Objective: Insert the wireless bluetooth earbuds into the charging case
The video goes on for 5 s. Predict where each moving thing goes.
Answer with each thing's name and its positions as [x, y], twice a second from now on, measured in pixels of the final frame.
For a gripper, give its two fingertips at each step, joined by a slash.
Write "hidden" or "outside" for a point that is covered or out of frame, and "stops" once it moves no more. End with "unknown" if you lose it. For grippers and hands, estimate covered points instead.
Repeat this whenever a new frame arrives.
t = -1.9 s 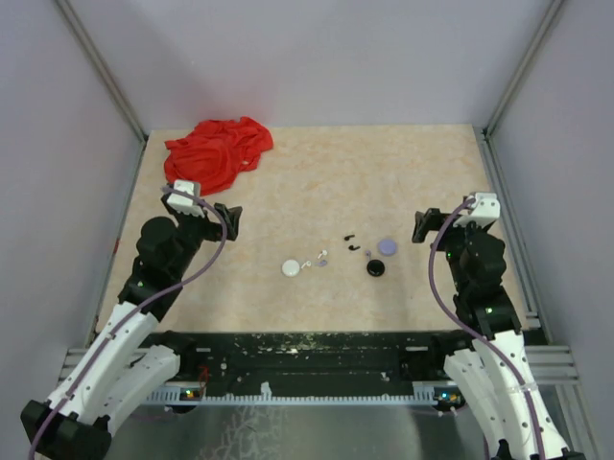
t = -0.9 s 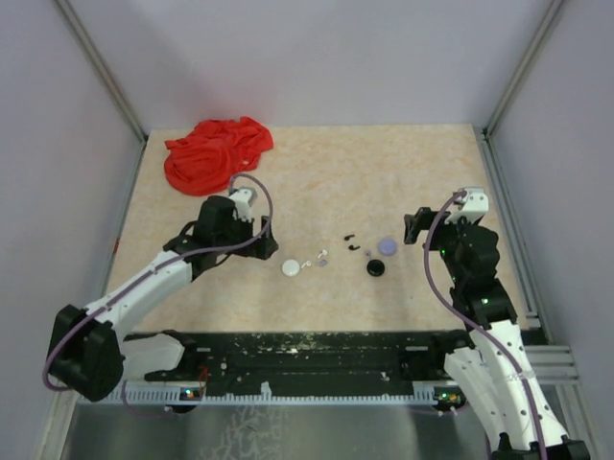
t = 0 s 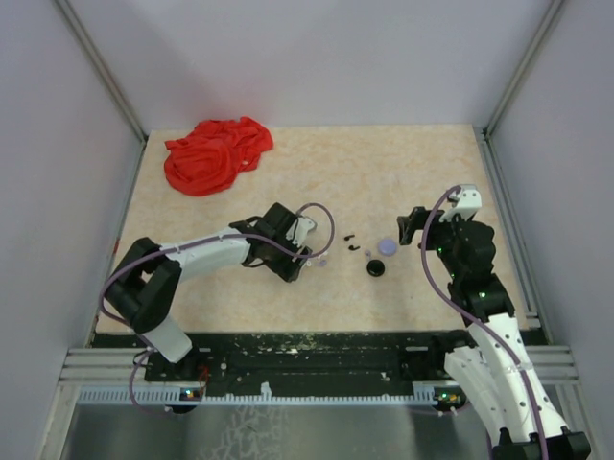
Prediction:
white round charging case: hidden hidden hidden hidden hidden hidden hidden [319, 231] [315, 225] [310, 227] [306, 231]
robot's left gripper: [280, 264]/[296, 278] [284, 265]/[299, 279] [284, 265]/[296, 276] [296, 240]/[307, 253] [308, 229]/[317, 245] [315, 232]/[323, 249] [317, 231]/[325, 249] [299, 224]/[315, 253] [292, 221]/[300, 244] [302, 227]/[303, 239] [303, 231]/[302, 237]
robot's right gripper: [399, 217]/[434, 216] [397, 218]/[431, 216] [394, 215]/[427, 213] [364, 221]/[389, 218] [331, 230]/[347, 226] [319, 235]/[328, 232] [318, 237]/[321, 236] [318, 233]/[321, 231] [315, 224]/[317, 221] [308, 231]/[309, 226] [306, 234]/[307, 229]

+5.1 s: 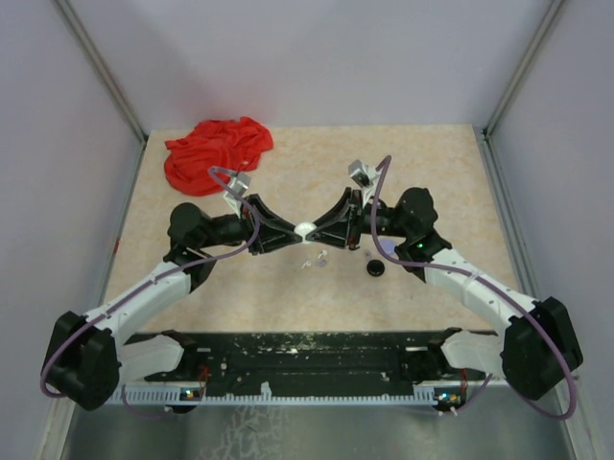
white round charging case: [305, 232] [304, 236] [302, 240] [297, 241] [295, 240] stops
robot's left gripper: [302, 232]/[302, 236] [300, 235]/[300, 239] [297, 238]/[297, 243] [292, 240]/[291, 245] stops

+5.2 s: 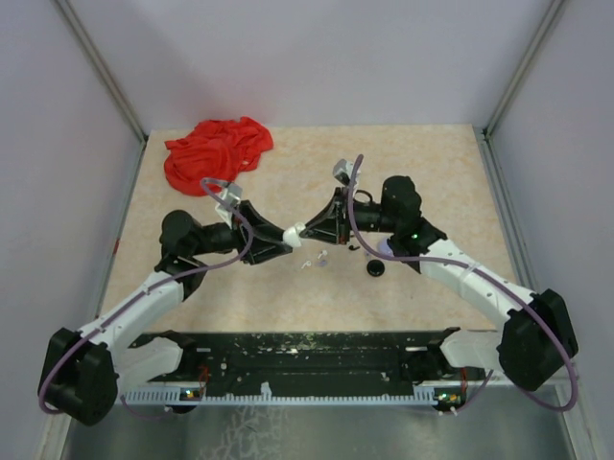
white round charging case: [294, 235] [300, 231] [304, 243] [301, 246] [298, 246] [286, 244] [274, 239] [261, 227] [248, 216] [242, 212] [241, 212]
robot's left gripper: [292, 236]/[292, 247] [290, 226]/[292, 247] [293, 234]/[291, 255] [293, 244]/[292, 257] [294, 248]/[294, 257] [291, 249]/[291, 255] [270, 239]/[272, 244] [261, 232]/[264, 237] [246, 219]/[251, 224] [240, 216]/[245, 220] [240, 216]/[245, 220]
robot's right gripper: [301, 231]/[301, 229] [303, 226]/[304, 223] [308, 238]/[309, 234] [304, 242]/[305, 238] [301, 244]/[302, 240] [298, 246]/[301, 236] [301, 242]/[311, 225] [321, 246]/[332, 238] [317, 246]/[323, 243] [315, 251]/[325, 249] [318, 254]/[328, 253]

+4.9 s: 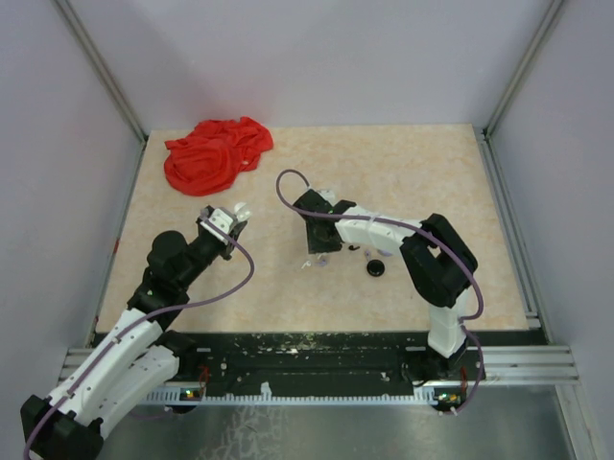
white round charging case: [241, 212] [242, 212] [243, 212] [245, 214] [257, 218] [274, 219] [282, 223] [280, 220] [279, 220] [279, 219] [266, 212]
white earbud: [322, 254] hidden hidden [321, 256] hidden hidden [295, 205] [287, 216] [283, 220] hidden hidden
robot's left gripper: [240, 216]/[245, 220] [240, 216]/[245, 220] [240, 217]/[246, 221] [244, 218]/[249, 222] [254, 221]/[258, 226] [273, 222]/[276, 227] [280, 225]/[283, 231] [279, 223]/[282, 229] [279, 223]/[282, 229] [279, 223]/[282, 229] [270, 217]/[274, 222]
robot's right gripper: [316, 252]/[327, 251] [317, 255]/[327, 254] [319, 253]/[327, 253] [320, 252]/[325, 252] [317, 228]/[321, 227] [306, 197]/[311, 195] [293, 207]/[297, 205] [287, 212]/[291, 209] [282, 216]/[286, 213] [280, 220]/[287, 213] [281, 224]/[301, 208]

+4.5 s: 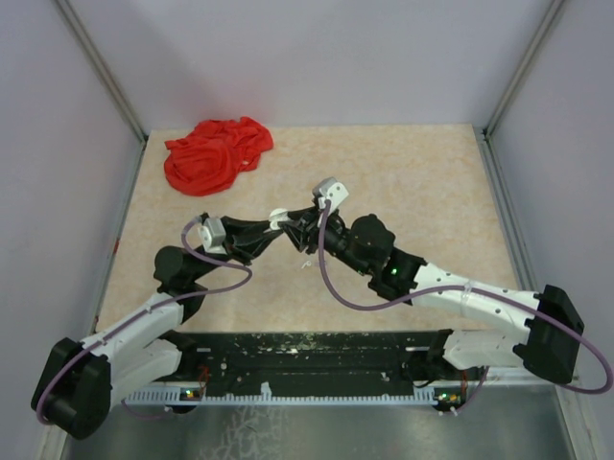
white round charging case: [279, 219] [265, 211] [252, 208] [248, 208] [248, 208] [248, 209] [250, 210] [254, 213] stops
robot's left gripper: [279, 222]/[282, 228] [268, 215]/[272, 220] [247, 212]/[252, 216] [246, 213]/[251, 217] [247, 213]/[252, 217] [247, 214]/[252, 218] [250, 215]/[255, 219] [253, 217]/[258, 221] stops
robot's right gripper: [279, 221]/[287, 213] [282, 224]/[302, 208] [294, 254]/[309, 245] [304, 263]/[317, 258] [301, 264]/[311, 259] [303, 264]/[310, 261] [306, 261]/[308, 260] [308, 263]/[312, 261] [307, 261]/[313, 258] [301, 263]/[307, 260] [306, 261]/[309, 259]

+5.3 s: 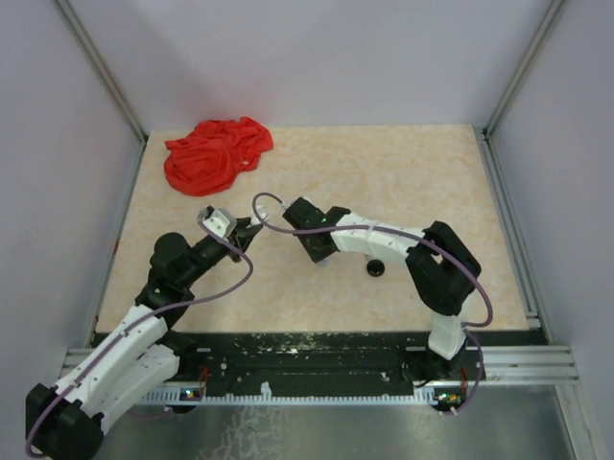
white round charging case: [260, 216] [265, 217] [279, 222] [287, 223] hidden hidden hidden hidden hidden hidden hidden
robot's left gripper: [257, 219]/[261, 224] [263, 221]/[267, 225] [286, 226]/[290, 232] [287, 217]/[292, 222] [287, 215]/[291, 220] [289, 217]/[294, 221] [289, 217]/[294, 222] [290, 218]/[294, 223] [289, 218]/[294, 222] [289, 218]/[294, 223] [273, 224]/[279, 228]
robot's right gripper: [319, 256]/[322, 254] [328, 221]/[333, 219] [315, 208]/[319, 205] [303, 213]/[307, 210] [298, 216]/[302, 212] [297, 215]/[300, 211] [299, 214]/[303, 210] [299, 214]/[302, 210] [297, 217]/[300, 213] [295, 219]/[298, 215] [313, 227]/[317, 224]

